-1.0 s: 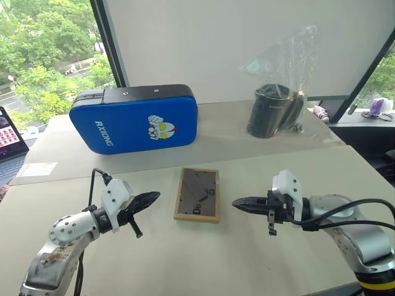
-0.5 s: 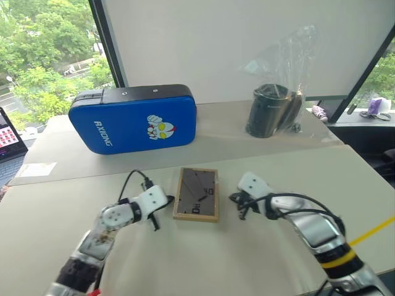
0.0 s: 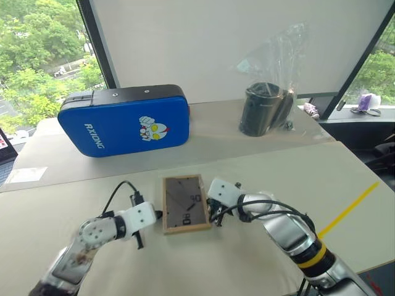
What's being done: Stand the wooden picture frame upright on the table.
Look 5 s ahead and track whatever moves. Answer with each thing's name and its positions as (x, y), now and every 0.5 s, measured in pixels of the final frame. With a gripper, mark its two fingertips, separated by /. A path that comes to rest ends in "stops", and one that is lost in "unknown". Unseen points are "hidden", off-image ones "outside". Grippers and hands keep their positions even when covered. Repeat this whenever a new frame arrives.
left gripper: (163, 213)/(162, 215) (158, 223)/(158, 225) (161, 226)/(160, 228) (163, 206)/(160, 223) (175, 197)/(170, 218) (178, 206)/(175, 217) (179, 207)/(176, 217) stops
right gripper: (207, 201)/(207, 203) (207, 206)/(208, 208) (212, 203)/(213, 205) (215, 204)/(216, 206) (209, 206)/(210, 209) (213, 198)/(212, 202) (210, 167)/(202, 178) (181, 184)/(172, 205) (183, 186)/(179, 202) (246, 176)/(244, 201) (198, 195)/(202, 214)

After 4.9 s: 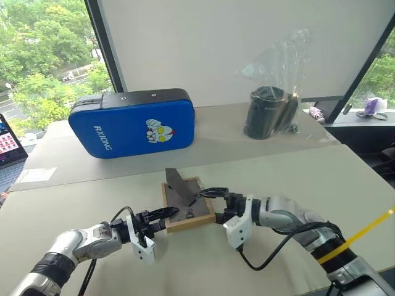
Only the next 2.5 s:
wooden picture frame: (187, 203) (186, 202) (197, 176) (203, 183) (204, 182) (205, 180)
left gripper: (179, 210)/(177, 221) (178, 207)/(175, 218) (146, 184)/(157, 202) (147, 190)/(160, 208) (139, 190)/(156, 204) (129, 190)/(149, 199)
right gripper: (197, 194)/(202, 216) (201, 199)/(202, 209) (210, 175)/(210, 186) (218, 174)/(218, 185) (242, 169)/(232, 178) (270, 163)/(249, 171)

